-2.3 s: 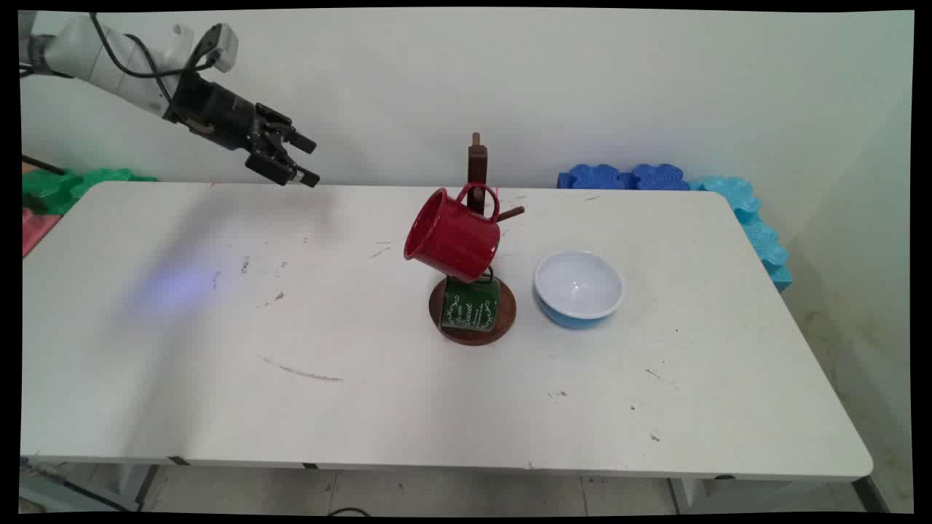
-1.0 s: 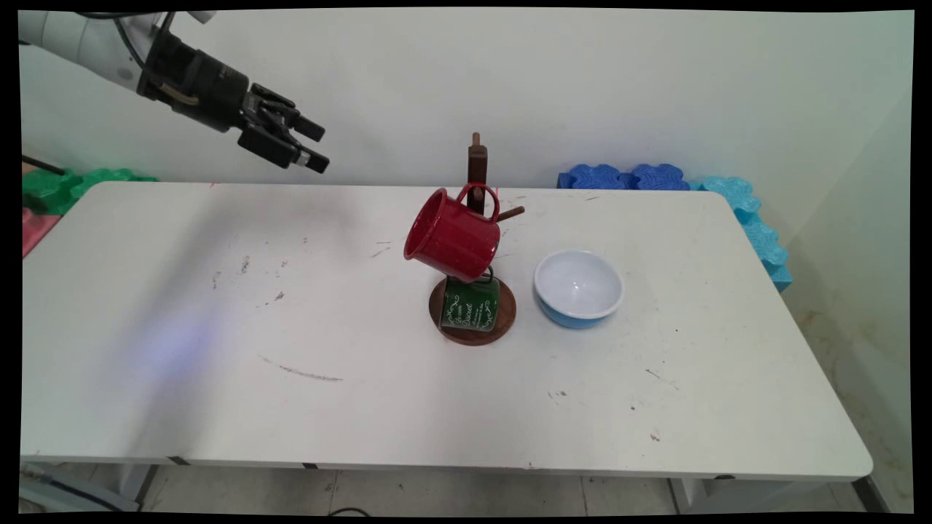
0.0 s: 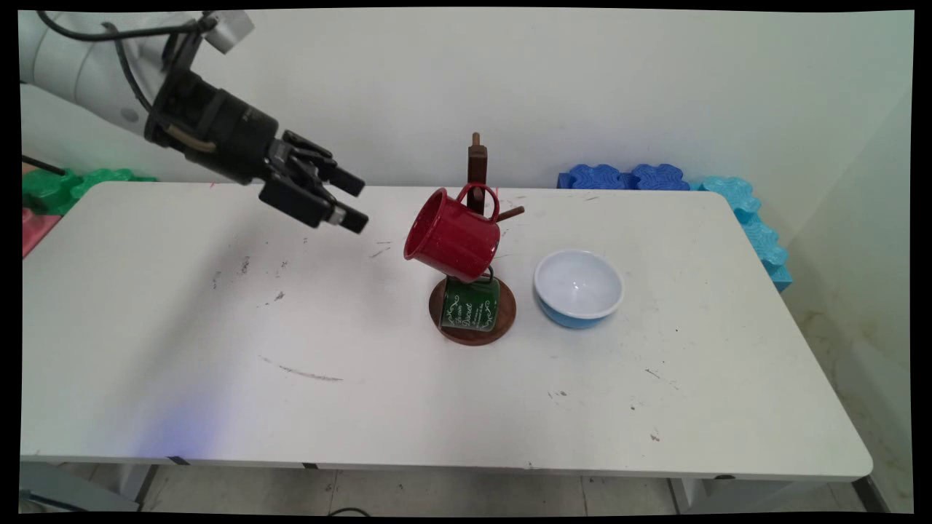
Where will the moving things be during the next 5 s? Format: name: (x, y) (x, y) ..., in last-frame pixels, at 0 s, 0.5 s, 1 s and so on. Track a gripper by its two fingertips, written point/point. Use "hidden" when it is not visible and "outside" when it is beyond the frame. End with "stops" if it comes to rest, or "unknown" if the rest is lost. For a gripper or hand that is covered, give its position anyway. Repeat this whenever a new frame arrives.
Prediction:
robot gripper: (364, 224)/(361, 188) (396, 245)/(393, 209) (428, 265)/(425, 230) (455, 272)/(451, 240) (475, 275)/(471, 246) (481, 274)/(477, 248) (484, 267)/(479, 253) stops

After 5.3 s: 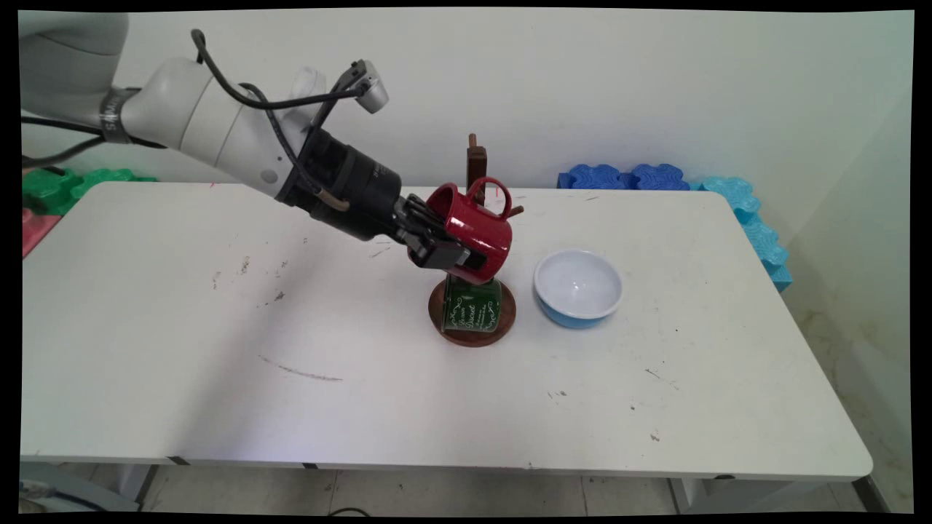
red mug: (465, 233) (461, 243) (440, 250) (394, 254) (353, 252) (326, 238) (338, 236) (353, 234) (366, 236) (375, 240) (381, 243)
robot gripper: (485, 263)/(482, 256) (479, 276)/(476, 268) (454, 285)/(451, 276) (402, 289)/(400, 280) (358, 287)/(357, 278) (334, 270)/(334, 263) (344, 266)/(343, 259) (357, 263)/(356, 256) (369, 266)/(368, 258) (378, 271)/(376, 262) (382, 273)/(381, 265)

